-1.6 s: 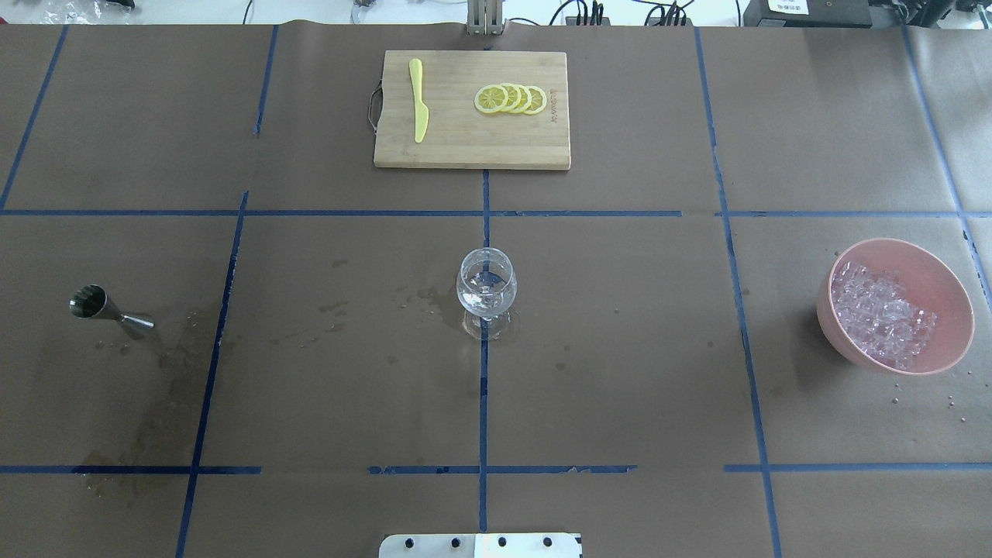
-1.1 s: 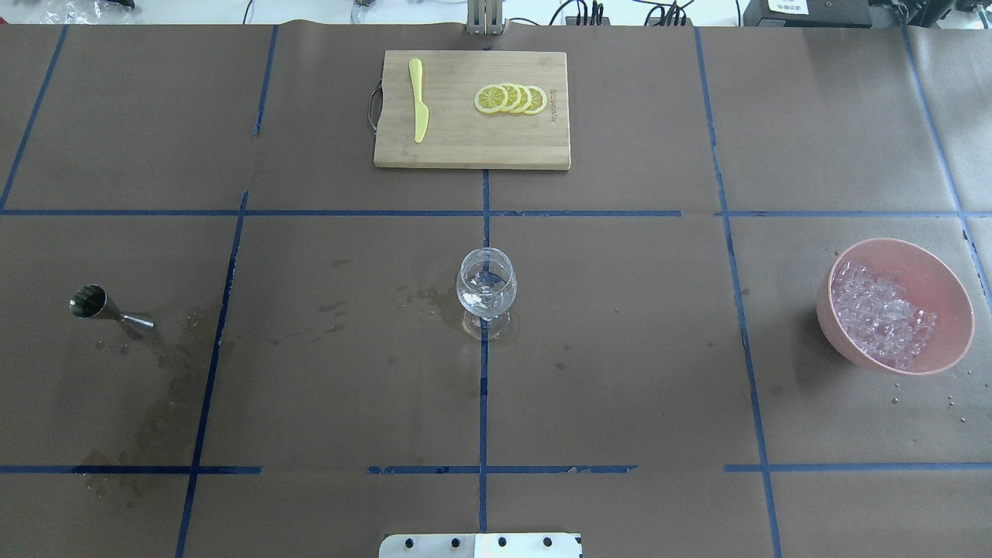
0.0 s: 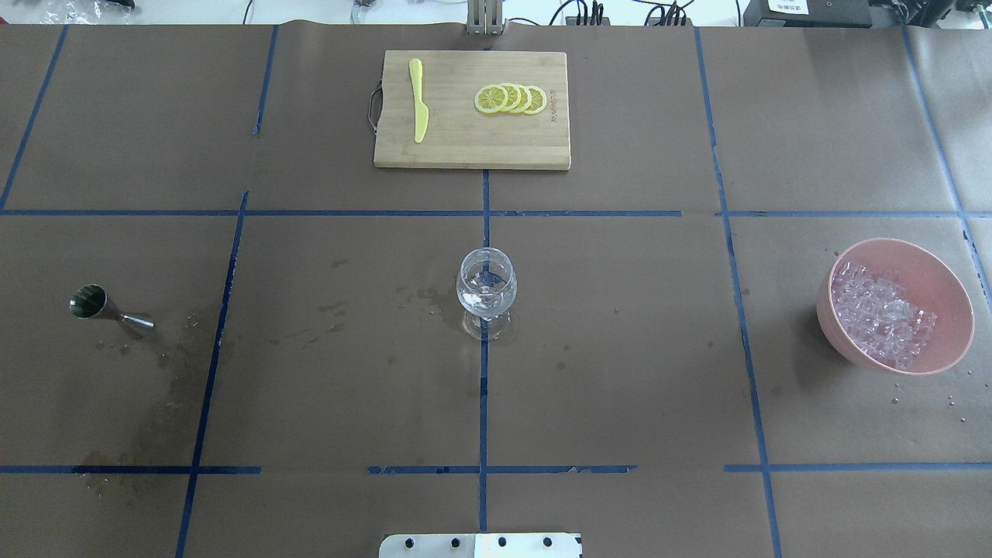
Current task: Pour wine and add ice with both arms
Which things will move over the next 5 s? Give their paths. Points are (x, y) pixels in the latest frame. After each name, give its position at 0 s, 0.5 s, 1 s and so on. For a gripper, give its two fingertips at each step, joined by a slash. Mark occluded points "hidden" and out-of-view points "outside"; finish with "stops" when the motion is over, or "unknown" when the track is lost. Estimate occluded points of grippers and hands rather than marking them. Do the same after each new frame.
robot's left gripper: outside outside outside outside (18, 352)/(61, 372) (51, 329)/(101, 351) (71, 328)/(125, 346) (85, 313)/(140, 323) (80, 298)/(135, 304) (84, 290)/(130, 295) (102, 299)/(137, 304)
robot's right gripper: outside outside outside (990, 234)/outside stops

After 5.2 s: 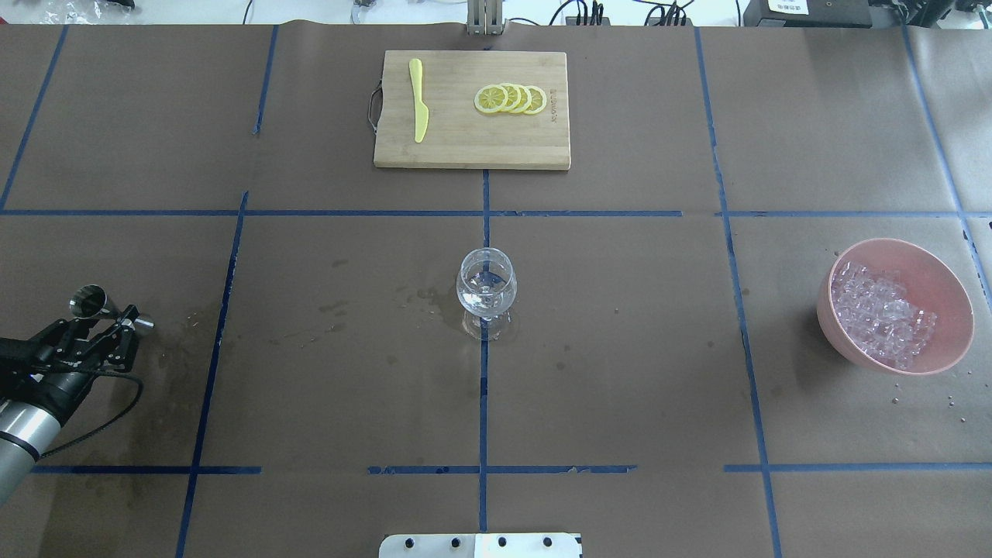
steel jigger: (110, 312) (102, 307) (106, 299) (186, 287) (292, 282) (336, 281) (369, 276) (400, 263) (419, 258) (429, 259) (437, 256)
robot's left gripper: (107, 304)/(140, 308) (117, 305)/(131, 307) (111, 293)/(125, 294) (190, 279)/(203, 282) (304, 272)/(316, 277) (348, 270)/(361, 276) (371, 268)/(384, 275) (405, 249)/(419, 258) (407, 244)/(419, 256) (418, 246)/(427, 259) (425, 243)/(430, 258)

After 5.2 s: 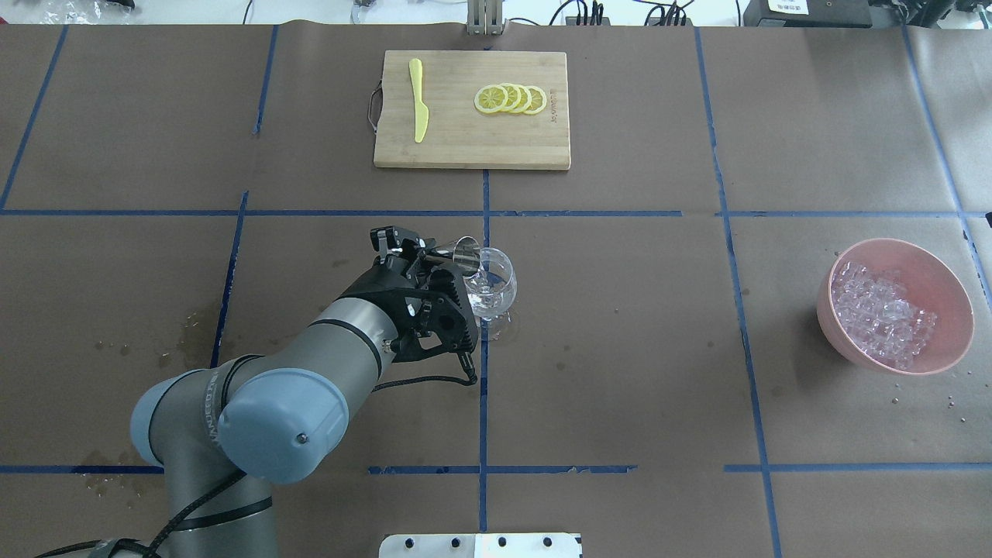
steel jigger: (440, 254) (443, 248) (440, 246) (441, 243) (441, 240) (442, 232) (408, 222) (338, 234) (180, 271) (126, 282) (134, 303)
robot's left gripper: (427, 241)/(431, 256) (429, 232)/(431, 247) (428, 232)/(428, 247) (428, 228)/(426, 243) (429, 225)/(427, 240) (427, 217)/(429, 232) (392, 215)/(400, 230) (311, 240)/(324, 250) (178, 273)/(191, 278) (134, 281)/(146, 285) (146, 300)/(159, 304)
robot's right gripper: (987, 222)/outside (987, 222)/outside (986, 221)/outside (986, 221)/outside (985, 221)/outside (976, 220)/outside (969, 220)/outside (949, 218)/(989, 214) (931, 213)/(972, 212) stops

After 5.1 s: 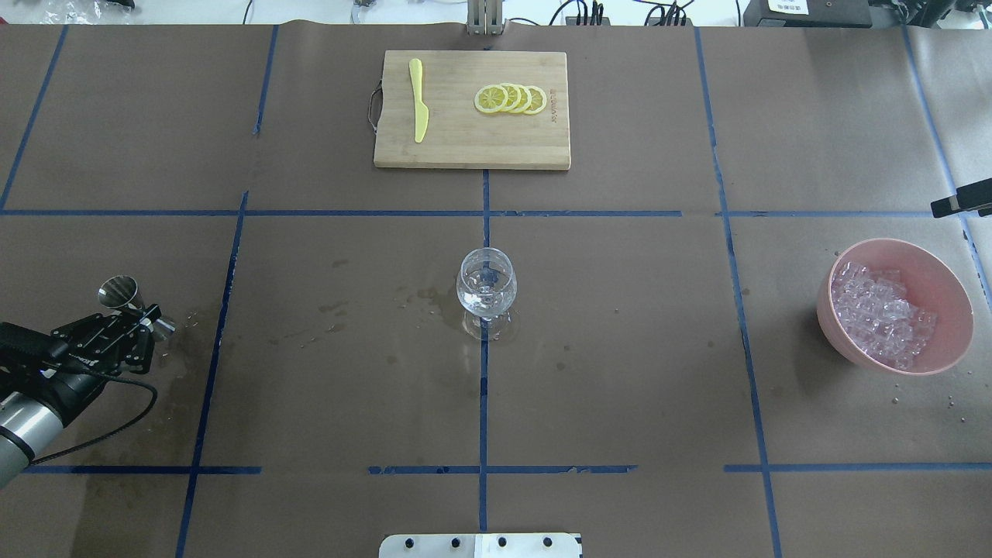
steel jigger: (135, 305) (141, 317) (145, 320) (146, 327) stops
robot's left gripper: (147, 302)/(160, 306) (152, 311)/(164, 315) (155, 314)/(167, 318) (155, 316)/(171, 321) (155, 317)/(171, 323) (138, 319)/(178, 333) (109, 349)/(157, 373) (45, 381)/(89, 414) outside/(18, 418) outside outside
robot's right gripper: (931, 212)/(972, 210) (931, 212)/(972, 211) (931, 212)/(972, 211) (931, 212)/(973, 210) (931, 212)/(973, 210) (931, 210)/(972, 208) (931, 207)/(972, 205) (927, 208)/(970, 209) (907, 262)/(956, 264) (869, 293)/(923, 302) (864, 306)/(914, 317)

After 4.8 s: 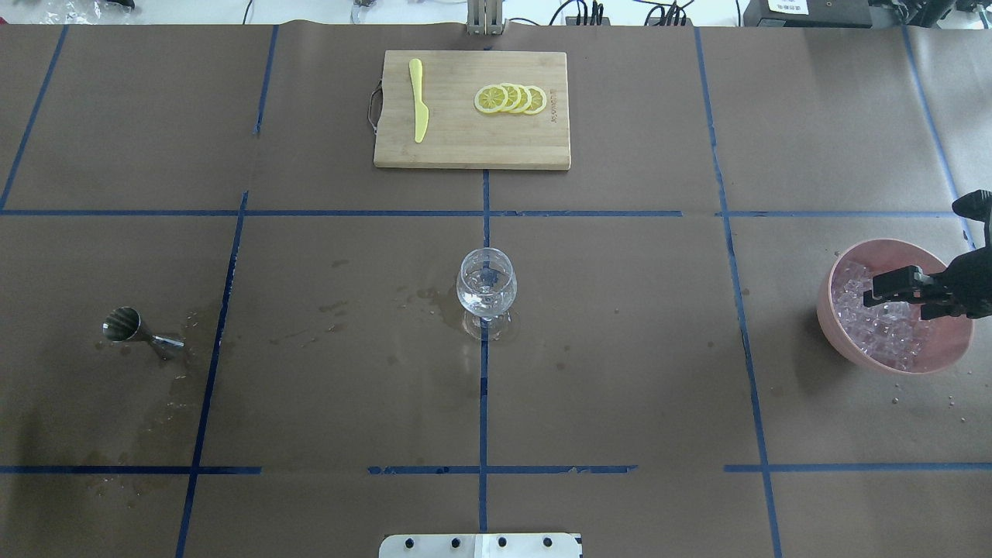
clear ice cube: (896, 308) (891, 310) (888, 303) (877, 268) (728, 241) (570, 251) (486, 260) (483, 281) stops
robot's left gripper: outside outside outside outside outside outside outside/(3, 390) outside/(5, 389) outside/(5, 390) outside/(9, 378) outside
robot's right gripper: (864, 301)/(916, 313) (870, 311)/(904, 319) (880, 305)/(893, 308) (856, 253)/(869, 256) (723, 235)/(735, 241) (552, 251)/(567, 259) (478, 267)/(493, 275) (473, 267)/(491, 277) (474, 237)/(534, 272) (614, 203)/(677, 231) (815, 199)/(879, 201)

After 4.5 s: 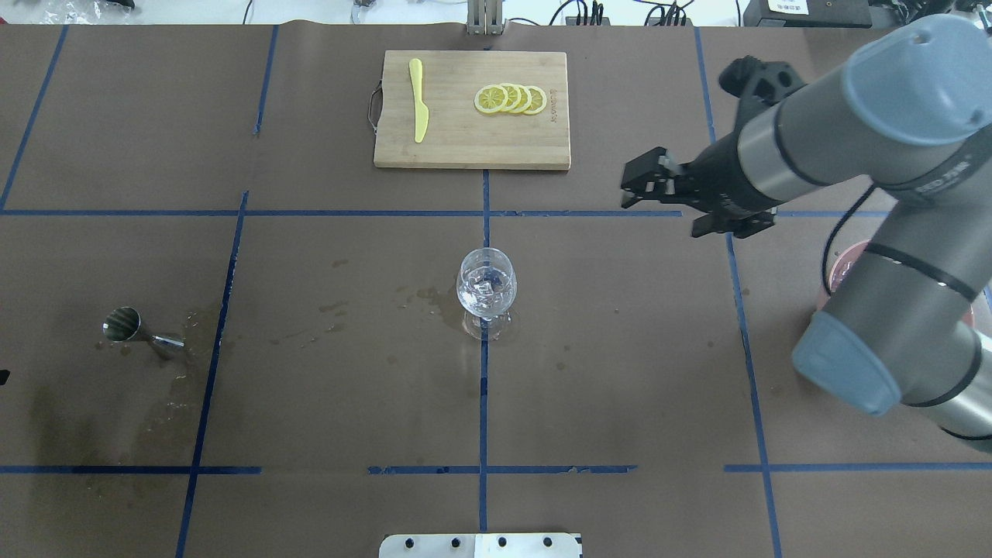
robot's left gripper: outside/(8, 377) outside outside outside outside outside outside outside outside outside outside
robot's right gripper: (619, 203)/(682, 230) (820, 199)/(884, 200) (978, 198)/outside outside outside outside outside outside stops

